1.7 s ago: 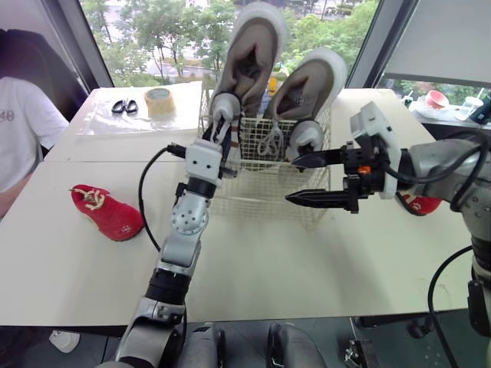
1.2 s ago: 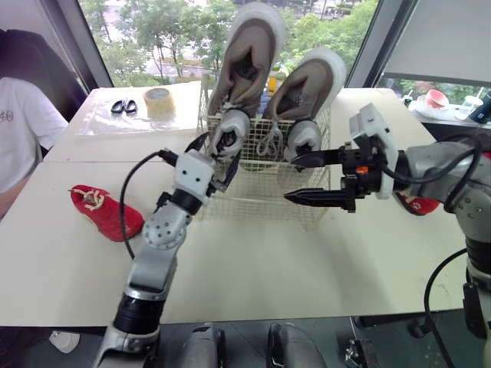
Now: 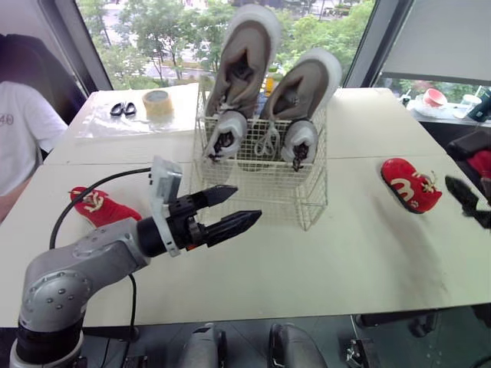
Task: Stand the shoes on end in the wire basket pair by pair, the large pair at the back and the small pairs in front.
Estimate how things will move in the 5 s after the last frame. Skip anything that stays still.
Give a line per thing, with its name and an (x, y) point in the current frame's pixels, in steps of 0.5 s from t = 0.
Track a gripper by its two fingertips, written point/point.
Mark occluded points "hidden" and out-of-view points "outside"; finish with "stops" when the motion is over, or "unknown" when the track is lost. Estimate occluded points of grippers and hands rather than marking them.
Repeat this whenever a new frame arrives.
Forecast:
small white shoe: (222, 146) (221, 147) (219, 147) (217, 148) (213, 148) stops
small red shoe: (410, 186) (408, 184) (405, 182) (398, 178) (413, 124) (404, 41) (306, 23) (258, 21) (243, 23) (222, 2) (242, 14)
small red shoe: (107, 215) (105, 216) (104, 218) (102, 219) (98, 221) stops
left gripper: (238, 189)/(262, 212) (244, 197)/(269, 221) (248, 204)/(274, 228) (239, 202)/(264, 226) (201, 155)/(219, 169) (169, 69)/(173, 67) (192, 24)/(190, 20) (198, 10)/(198, 4) (191, 13)/(196, 6) (173, 0)/(181, 0) (199, 4)/(205, 0)
right gripper: (483, 178)/(446, 176) (461, 189)/(425, 188) (437, 195)/(405, 196) (415, 181)/(393, 190) (429, 130)/(407, 137) (423, 44)/(391, 56) (332, 12)/(304, 42) (300, 0)/(273, 45) (313, 0)/(285, 48) (349, 0)/(318, 5) (299, 0)/(278, 0)

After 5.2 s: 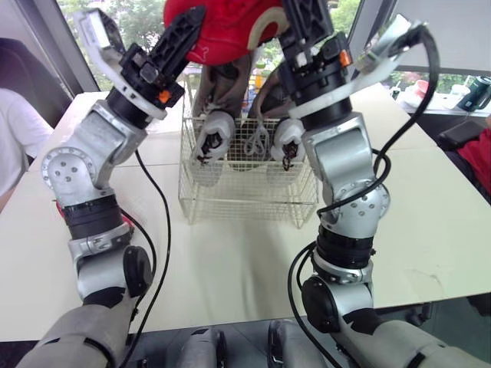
small red shoe: (242, 18) (242, 21) (249, 11) (256, 2) (328, 95) (331, 140) (313, 159) (302, 170) (277, 182) (264, 186) (261, 186)
left gripper: (199, 13)/(205, 7) (197, 15)/(202, 8) (205, 65)/(213, 63) (213, 115)/(223, 117) (207, 154)/(224, 170) (211, 179)/(231, 193) (213, 186)/(232, 198) (210, 183)/(230, 195) (208, 183)/(228, 195) (199, 177)/(218, 187) (120, 105)/(130, 108)
right gripper: (295, 0)/(276, 0) (305, 0)/(287, 0) outside outside (361, 96)/(356, 109) (347, 119)/(343, 137) (327, 138)/(322, 157) (311, 149)/(307, 165) (298, 146)/(292, 174) (300, 114)/(295, 152) (286, 150)/(297, 198)

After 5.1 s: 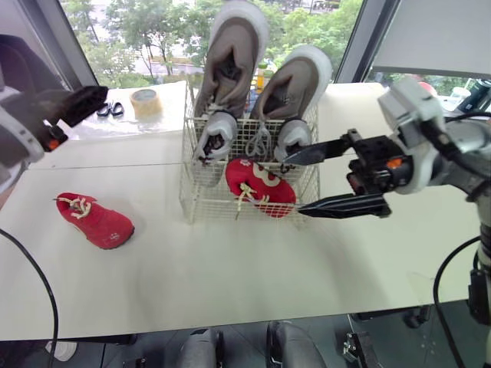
small red shoe: (261, 186) (261, 186) (261, 185) (264, 184) (278, 181) (292, 178) (297, 179) (294, 179) (295, 179) (297, 179) (300, 180)
left gripper: (101, 87)/(109, 89) (138, 120)/(149, 127) (175, 152)/(190, 166) (205, 178)/(223, 196) (210, 179)/(227, 196) (215, 179)/(232, 196) (216, 180)/(231, 195) (222, 182)/(235, 197) (111, 161)/(117, 164) (103, 176)/(109, 180) (95, 191)/(102, 196)
right gripper: (282, 161)/(297, 211) (275, 165)/(279, 202) (268, 169)/(260, 193) (266, 172)/(250, 186) (286, 171)/(274, 182) (305, 170)/(298, 179) (345, 171)/(307, 192) (340, 192)/(316, 226) (295, 215)/(321, 269) (297, 208)/(312, 257) (300, 201)/(304, 245)

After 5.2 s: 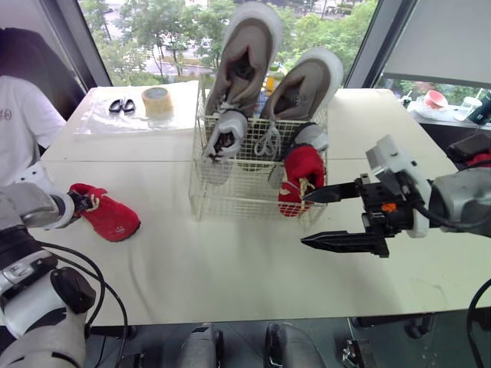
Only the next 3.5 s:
small red shoe: (105, 212) (93, 199) (185, 80) (194, 110) (203, 141) (208, 165) (207, 179) (209, 177)
left gripper: (92, 197)/(99, 202) (89, 179)/(98, 182) (156, 54)/(166, 54) (168, 88)/(179, 89) (181, 123)/(191, 124) (190, 151)/(200, 154) (194, 169)/(203, 176) (160, 196)/(181, 211)
right gripper: (302, 199)/(300, 241) (305, 197)/(304, 237) (322, 180)/(320, 217) (324, 188)/(321, 223) (326, 195)/(323, 229) (326, 202)/(322, 234) (325, 208)/(319, 238) (325, 216)/(319, 244)

